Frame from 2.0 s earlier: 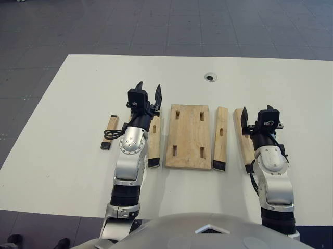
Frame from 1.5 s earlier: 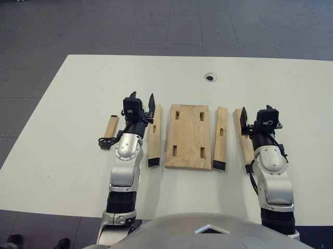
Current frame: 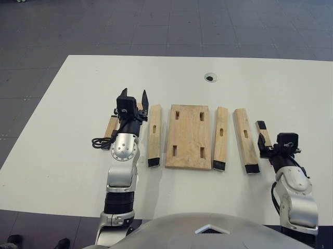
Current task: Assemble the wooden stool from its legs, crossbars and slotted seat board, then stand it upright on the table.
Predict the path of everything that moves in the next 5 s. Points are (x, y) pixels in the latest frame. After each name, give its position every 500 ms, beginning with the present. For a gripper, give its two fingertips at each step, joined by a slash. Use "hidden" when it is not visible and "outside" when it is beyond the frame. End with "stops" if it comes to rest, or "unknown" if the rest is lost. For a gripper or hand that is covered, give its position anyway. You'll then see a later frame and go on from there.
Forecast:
short wooden crossbar with black ends: (265, 138) (244, 118) (222, 99) (201, 79) (186, 87) (170, 94) (170, 93) (169, 90) (158, 94) (109, 98) (117, 107)
left gripper: (126, 88)/(145, 90) (141, 85)/(155, 85) (156, 82)/(165, 80) (171, 78)/(176, 75) (170, 76)/(175, 69) (170, 75)/(174, 64) (169, 73)/(172, 66) (168, 72)/(171, 69) (153, 76)/(157, 74) (96, 80)/(105, 81) (106, 88)/(115, 90)
right gripper: (260, 133)/(281, 134) (241, 119)/(258, 118) (221, 105)/(234, 102) (202, 91)/(211, 86) (189, 99)/(197, 91) (175, 107)/(183, 98) (174, 106)/(183, 96) (175, 105)/(184, 94) (182, 111)/(195, 97) (203, 123)/(216, 111) (203, 124)/(216, 111)

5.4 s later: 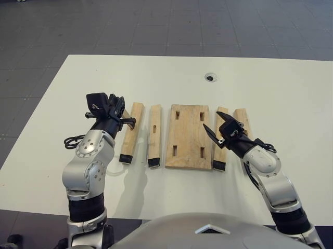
slotted wooden leg with black tip: (132, 132) (132, 133) (133, 133) (134, 133) (130, 131) (126, 129) (125, 130) (126, 130) (130, 130) stops
left gripper: (114, 95)/(122, 97) (113, 95)/(122, 97) (113, 95)/(121, 97) (112, 94)/(121, 96) (113, 95)/(121, 97) (114, 96)/(121, 98) (110, 97)/(118, 99) (110, 97)/(118, 99) (111, 97)/(126, 99) (104, 78)/(127, 79) (104, 52)/(123, 50)

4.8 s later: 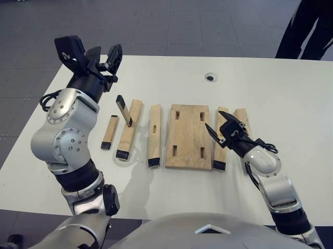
short wooden crossbar with black ends: (124, 110) (124, 110) (123, 111) (123, 110) (124, 110) (125, 110) (126, 109) (151, 71) (184, 37) (198, 43) (201, 47)
slotted wooden leg with black tip: (130, 130) (130, 130) (130, 130) (129, 129) (129, 129) (130, 129) (131, 128) (165, 93) (208, 63) (222, 71) (224, 76)
left gripper: (99, 47)/(120, 45) (112, 60)/(129, 58) (101, 48)/(119, 45) (70, 50)/(91, 49) (76, 81)/(98, 82) (115, 140)/(135, 143) (119, 141)/(134, 142) (149, 114)/(159, 113) (184, 93)/(190, 91) (191, 102)/(198, 100) (192, 106)/(199, 105)
right gripper: (205, 122)/(218, 111) (204, 123)/(217, 111) (205, 123)/(218, 111) (205, 123)/(218, 112) (206, 124)/(219, 113) (207, 125)/(221, 114) (208, 124)/(221, 113) (214, 104)/(224, 103) (219, 81)/(219, 91) (216, 73)/(208, 83) (213, 75)/(206, 80)

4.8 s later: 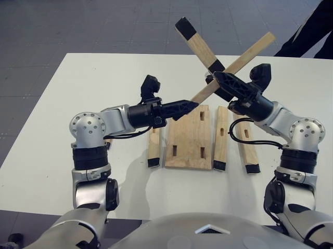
short wooden crossbar with black ends: (201, 47) (201, 47) (200, 55) (219, 63) (221, 62) (219, 65) (211, 82) (206, 90) (193, 97) (199, 95) (200, 95)
slotted wooden leg with black tip: (224, 76) (224, 77) (226, 83) (243, 85) (246, 84) (243, 86) (235, 95) (229, 100) (217, 104) (223, 103) (225, 103)
slotted wooden leg with black tip: (155, 135) (155, 135) (155, 135) (155, 135) (153, 135) (146, 135) (141, 133) stops
slotted wooden seat board: (189, 136) (189, 136) (189, 136) (189, 136) (187, 137) (181, 139) (179, 140) (178, 140) (178, 139) (180, 139) (181, 139)
left gripper: (192, 106)/(199, 104) (191, 107)/(198, 106) (181, 103)/(187, 100) (170, 117)/(176, 136) (171, 132)/(170, 153) (165, 129)/(160, 148) (161, 124)/(157, 144) (159, 123)/(156, 142) (160, 123)/(157, 143) stops
right gripper: (214, 73)/(206, 79) (212, 78)/(207, 81) (212, 85)/(208, 87) (227, 90)/(225, 91) (229, 89)/(227, 90) (226, 91)/(225, 92) (218, 104)/(221, 102) (213, 109)/(217, 106) (200, 117)/(210, 108) (206, 114)/(214, 106) (207, 115)/(216, 106)

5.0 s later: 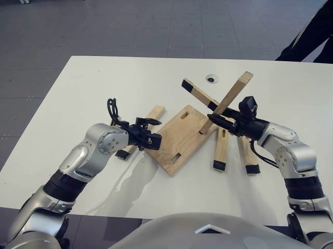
short wooden crossbar with black ends: (200, 95) (201, 95) (197, 87) (193, 84) (189, 82) stops
slotted wooden leg with black tip: (225, 103) (226, 103) (223, 91) (219, 86) (215, 80) stops
slotted wooden seat board: (181, 139) (181, 139) (182, 133) (185, 132) (187, 131) stops
left gripper: (162, 123)/(159, 142) (162, 123)/(159, 143) (164, 120)/(162, 140) (170, 123)/(168, 142) (177, 125)/(174, 145) (179, 126)/(176, 146) (179, 126)/(176, 146) (179, 126)/(176, 146) (183, 117)/(182, 137) (157, 95)/(172, 112) (138, 88)/(157, 100)
right gripper: (207, 115)/(216, 106) (213, 135)/(225, 123) (208, 129)/(221, 115) (209, 74)/(224, 66) (209, 18)/(227, 16) (195, 2)/(217, 0) outside (198, 0)/(221, 0) (263, 0)/(291, 0) (246, 122)/(267, 122) (245, 136)/(264, 136)

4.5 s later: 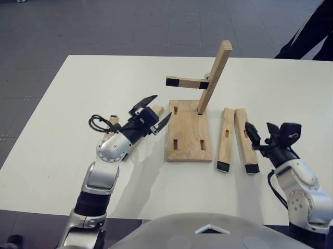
slotted wooden leg with black tip: (246, 140) (247, 140) (248, 140) (276, 86) (233, 41) (201, 41) (171, 51) (168, 59) (159, 63) (126, 52) (123, 65)
left gripper: (157, 95)/(172, 112) (138, 88)/(157, 100) (120, 81)/(143, 87) (110, 50)/(133, 54) (172, 46)/(182, 37) (191, 54)/(194, 45) (199, 66)/(196, 59) (194, 72)/(196, 68) (184, 73)/(189, 73) (155, 63)/(159, 67) (148, 75)/(154, 82)
right gripper: (246, 122)/(267, 122) (245, 136)/(264, 136) (244, 150)/(261, 150) (267, 105)/(286, 107) (233, 76)/(250, 73) (214, 85)/(228, 79) (198, 104)/(209, 94) (197, 110)/(205, 97) (198, 119)/(204, 104) (204, 141)/(211, 125) (204, 149)/(205, 130)

